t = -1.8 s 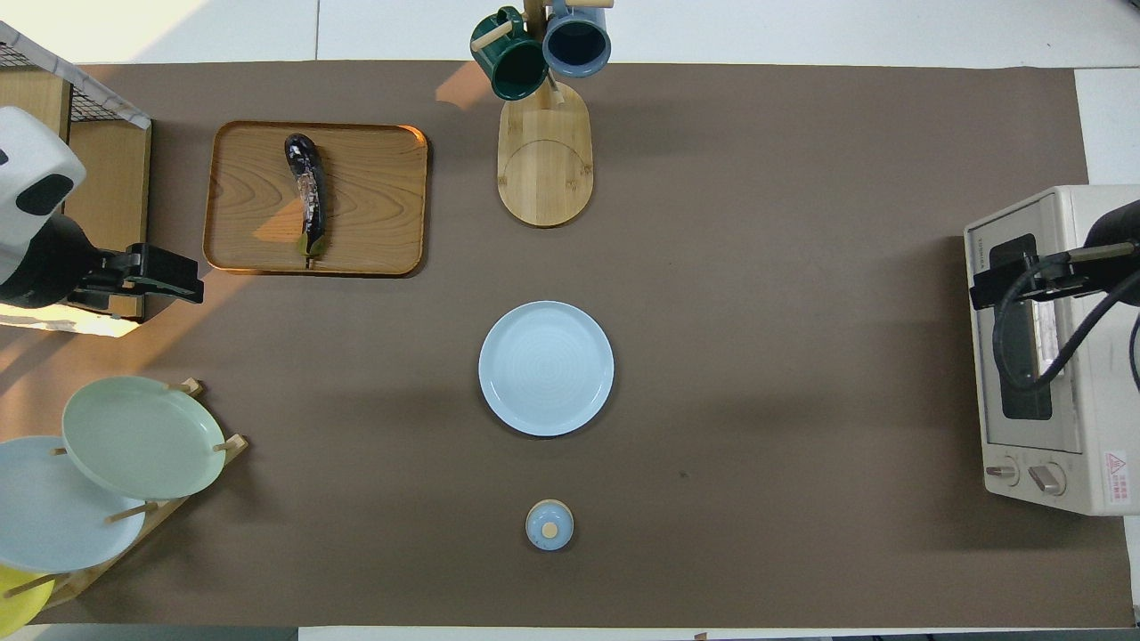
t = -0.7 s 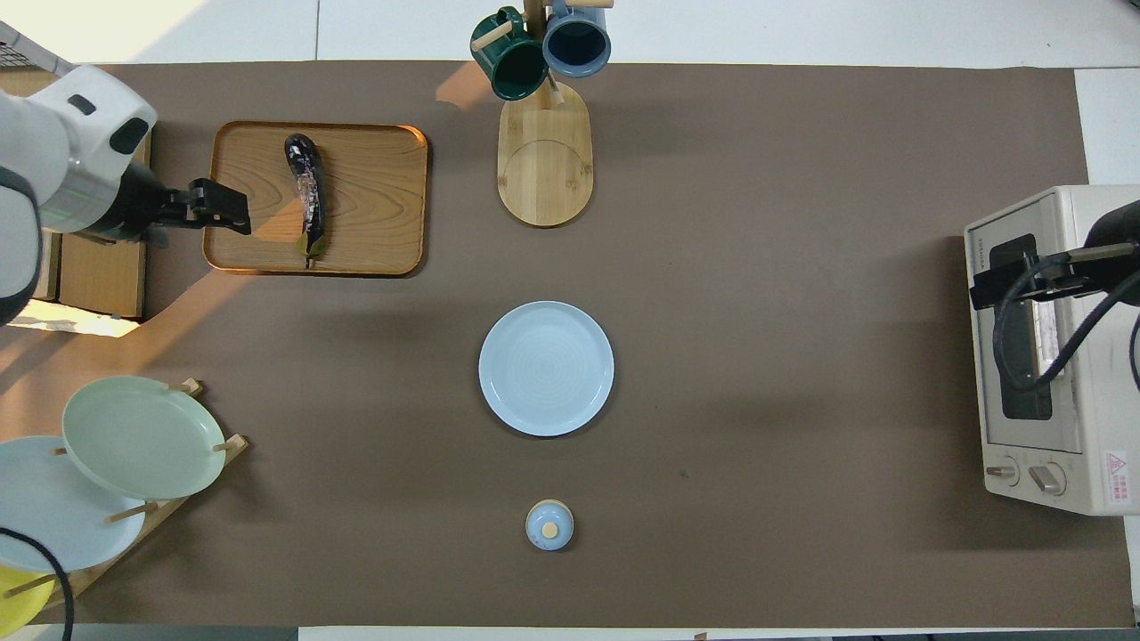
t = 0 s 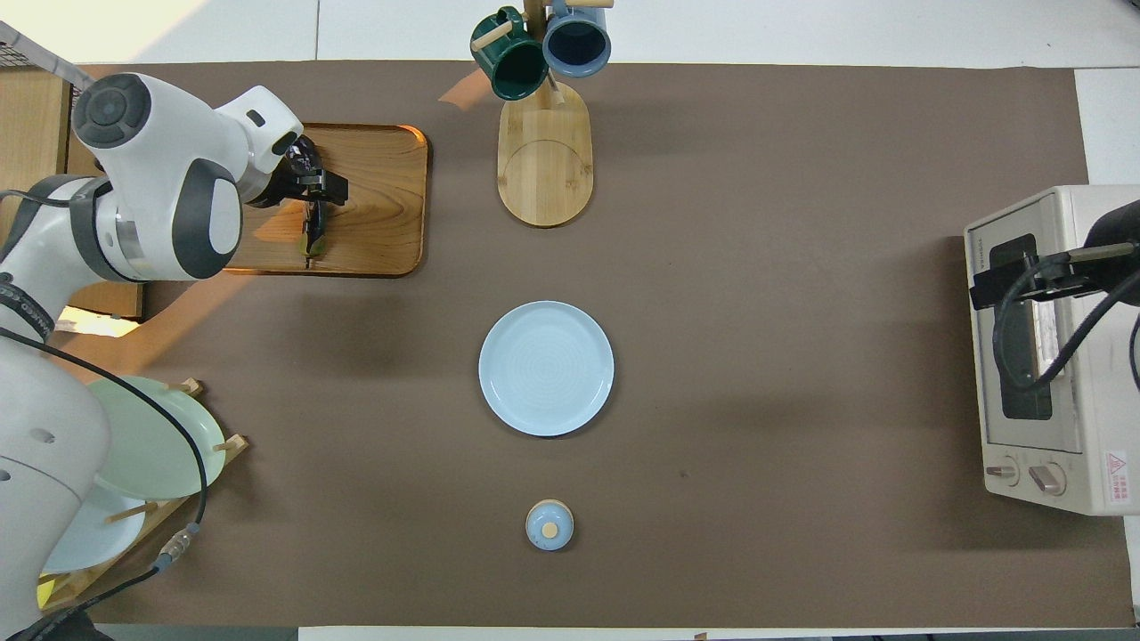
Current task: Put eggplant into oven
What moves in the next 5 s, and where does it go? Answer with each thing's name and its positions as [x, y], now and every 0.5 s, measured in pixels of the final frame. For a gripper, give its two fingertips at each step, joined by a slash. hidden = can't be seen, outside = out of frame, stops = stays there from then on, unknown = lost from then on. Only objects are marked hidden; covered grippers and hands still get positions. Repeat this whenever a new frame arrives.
dark purple eggplant: [308, 196] [308, 196] [306, 193] [325, 204] [437, 277] [528, 349] [541, 369] stops
toaster oven door with glass window: [1022, 326] [1022, 326] [1022, 326] [1022, 326] [1022, 326] [1022, 326] [988, 326] [936, 331] [926, 334] stops
robot's left gripper: [336, 195]/[276, 197] [342, 211]/[287, 207] [321, 205]/[303, 204] [315, 212]/[296, 212] [451, 282]/[431, 283] [554, 360]/[535, 361] [559, 383]/[541, 383] [559, 374]/[522, 376] [495, 310]/[427, 316] [307, 239]/[230, 246] [230, 281]/[147, 284]
robot's right gripper: [1069, 282]/[976, 294] [1074, 283]/[981, 294] [1037, 278]/[989, 284] [1040, 304]/[1040, 304] [1050, 318]/[1049, 318] [1044, 324]/[1043, 324] [989, 321]/[988, 321] [868, 304]/[867, 304] [848, 303]/[848, 303] [746, 300]/[732, 300] [669, 302]/[613, 308]

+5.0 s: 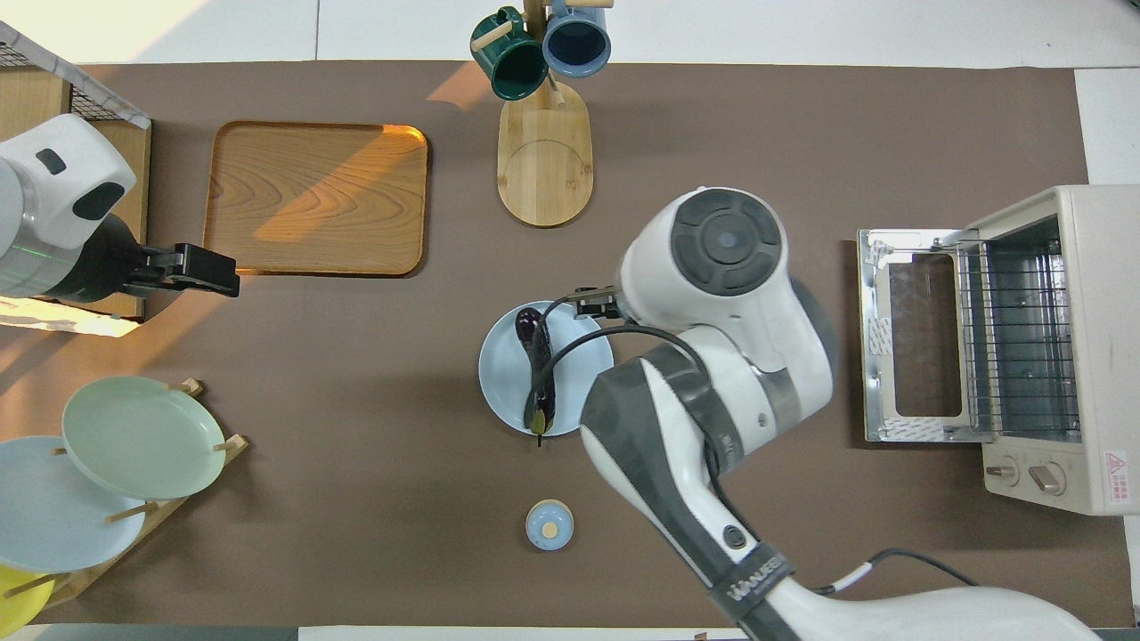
dark purple eggplant: [541, 370] [541, 370] [541, 370] [533, 373] [589, 334] [638, 301] hidden hidden [1042, 324] hidden hidden
light blue plate: [545, 369] [545, 369] [545, 369] [540, 370] [592, 334] [636, 304] hidden [1010, 324] [1015, 329] stops
robot's left gripper: [229, 282]/[145, 285] [194, 298]/[102, 299] [196, 291]/[105, 293] [195, 288]/[104, 290] [193, 287]/[103, 290] [180, 287]/[90, 291] stops
robot's right gripper: [664, 302]/[606, 308] [512, 340]/[444, 338] [498, 365]/[446, 364] [487, 382]/[468, 382] [500, 372]/[497, 372] [642, 282]/[640, 283] [834, 309]/[832, 309] [939, 333]/[937, 334] [961, 346]/[959, 347] [968, 340]/[921, 355] [848, 334]/[826, 342]

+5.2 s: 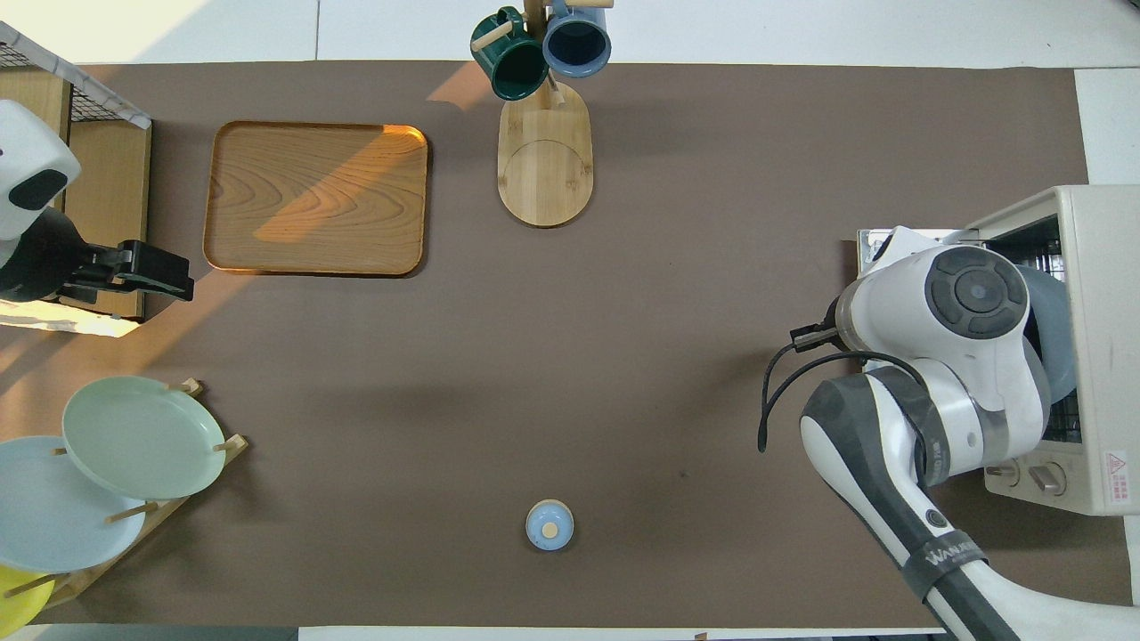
light blue plate: [1012, 337] [1012, 337] [1012, 337] hidden hidden [1062, 337] stops
toaster oven door with glass window: [924, 335] [924, 335] [924, 335] hidden hidden [1022, 326] stops
robot's right gripper: [822, 329]/[822, 330] [811, 333]/[811, 334] [847, 327]/[847, 327] [878, 313]/[878, 313] [1027, 291]/[1026, 291] [1070, 296]/[1030, 308] [1092, 274]/[1006, 297] [1060, 269]/[972, 289] [1072, 281]/[982, 299] [1092, 281]/[1000, 294] [1105, 276]/[1010, 290]

